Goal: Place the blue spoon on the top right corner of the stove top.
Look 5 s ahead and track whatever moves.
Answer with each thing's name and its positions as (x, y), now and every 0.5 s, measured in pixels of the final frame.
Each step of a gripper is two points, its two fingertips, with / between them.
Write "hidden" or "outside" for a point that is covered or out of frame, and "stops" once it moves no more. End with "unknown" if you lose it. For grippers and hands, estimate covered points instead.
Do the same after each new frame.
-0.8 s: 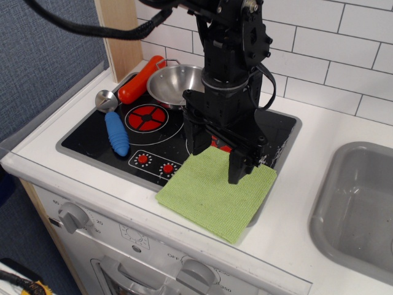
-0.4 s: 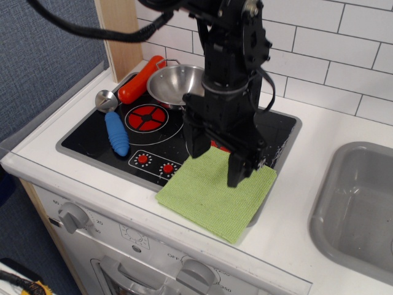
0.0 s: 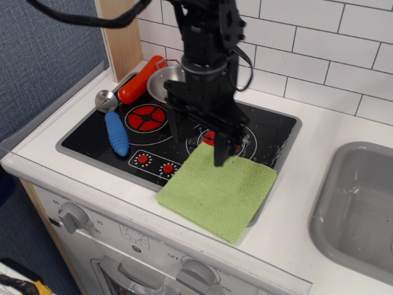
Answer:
blue-handled spoon: (114, 124) (114, 124) (114, 124) (114, 124) (114, 124) (115, 127) (146, 101) (200, 96) (246, 111) (263, 124) (273, 131)
black robot gripper: (179, 140)/(219, 165) (128, 132)/(171, 145) (77, 124)/(123, 124) (90, 129)/(130, 128) (102, 135)/(137, 133) (103, 137)/(127, 135) (135, 104)/(160, 105) (189, 99)/(212, 103) (234, 114)/(257, 121) (250, 126)/(274, 134) (255, 129)/(285, 139)

